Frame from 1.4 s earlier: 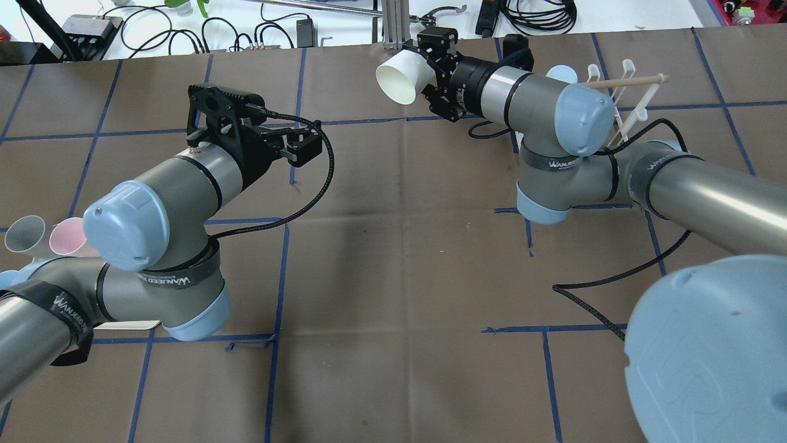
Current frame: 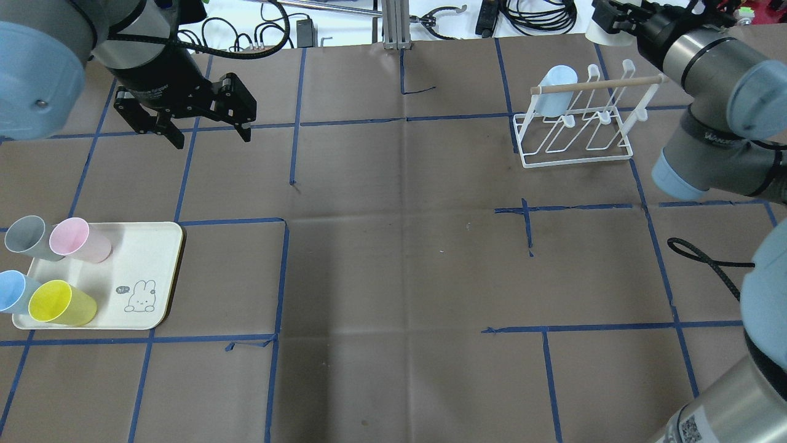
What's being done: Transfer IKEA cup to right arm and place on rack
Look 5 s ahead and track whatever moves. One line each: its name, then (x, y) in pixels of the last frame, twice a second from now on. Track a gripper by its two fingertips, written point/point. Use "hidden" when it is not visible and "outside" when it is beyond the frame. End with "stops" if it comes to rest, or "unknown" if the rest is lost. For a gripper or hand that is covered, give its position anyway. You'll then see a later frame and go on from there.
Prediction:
white cup: (607, 27) (646, 22) (657, 10) (653, 18) (647, 27) (641, 35) (629, 53) (617, 78) stops
robot's right gripper: outside/(630, 0) outside (637, 7)/(672, 0) (632, 18)/(666, 12) (626, 27)/(659, 22) (620, 37)/(651, 32) (619, 37)/(652, 31) (616, 37)/(659, 31) (629, 17)/(675, 9) outside (629, 22)/(674, 33)

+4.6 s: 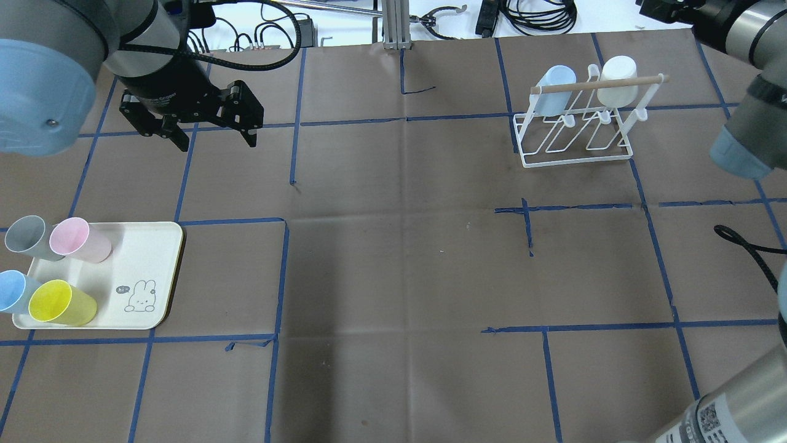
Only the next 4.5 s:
robot's right gripper: outside (624, 26)/(670, 37) (574, 82)/(625, 92) (541, 153)/(598, 161) (547, 181)/(611, 184) (540, 194)/(605, 192) (536, 193)/(602, 192) (539, 190)/(606, 188) stops

